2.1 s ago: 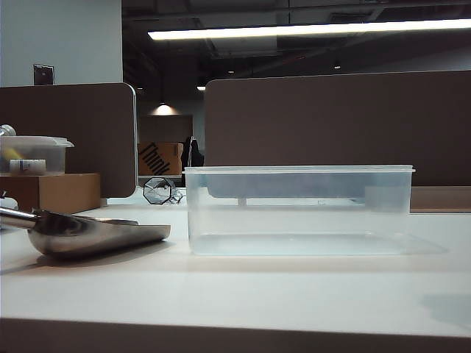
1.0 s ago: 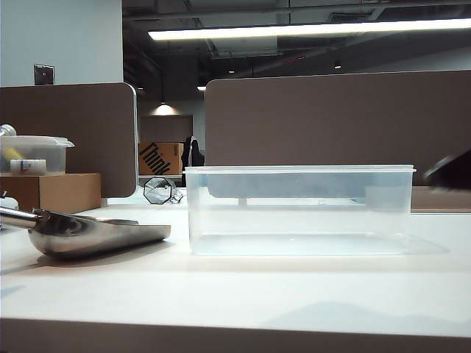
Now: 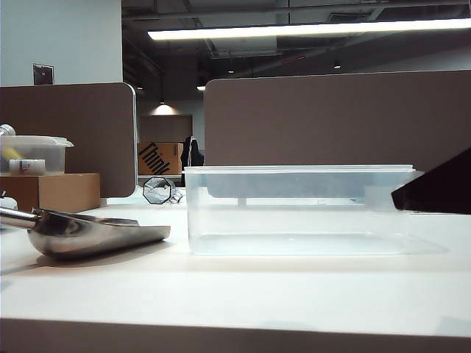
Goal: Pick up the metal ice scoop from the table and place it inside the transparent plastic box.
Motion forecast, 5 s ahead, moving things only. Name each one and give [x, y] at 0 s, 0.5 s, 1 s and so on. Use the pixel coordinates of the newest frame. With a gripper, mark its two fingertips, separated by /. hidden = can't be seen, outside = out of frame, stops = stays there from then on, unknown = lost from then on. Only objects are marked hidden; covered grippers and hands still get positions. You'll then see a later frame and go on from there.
robot's left gripper: outside outside outside outside outside outside outside outside/[12, 168] outside outside outside
robot's right gripper: [388, 195]/[388, 195] [388, 198]/[388, 198] [389, 217]/[389, 217] stops

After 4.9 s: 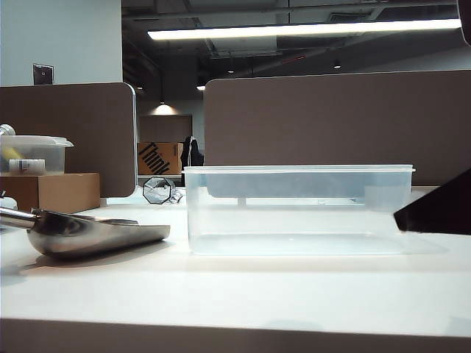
metal ice scoop: [80, 233] [80, 229] [80, 229] [98, 186] [113, 152] [118, 147] [145, 115] [211, 108] [270, 131] [310, 146] [312, 165]
transparent plastic box: [299, 210] [299, 210] [299, 210] [301, 210] [309, 209] [312, 209] stops
robot's left gripper: outside outside outside [7, 171]/[11, 157] [43, 117]/[48, 104] [30, 130]/[36, 117] [65, 86]/[69, 74] [160, 80]/[163, 68] [233, 115]/[236, 104] [241, 136]/[244, 125] [245, 133]/[251, 105]
robot's right gripper: [390, 217]/[390, 217] [390, 217]/[390, 217] [390, 217]/[390, 217] [390, 216]/[390, 216] [389, 203]/[389, 203] [391, 203]/[391, 203] [415, 184]/[415, 184] outside outside outside outside

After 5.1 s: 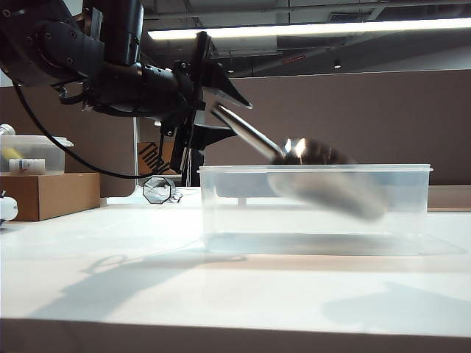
metal ice scoop: [313, 171] [322, 214] stops
robot's left gripper: [245, 132]/[251, 106] [246, 132]/[253, 94] [240, 19]/[240, 15] outside outside outside outside [16, 27]/[21, 26] outside stops
robot's right gripper: outside [451, 155]/[451, 155] [447, 153]/[447, 153] outside outside outside stops

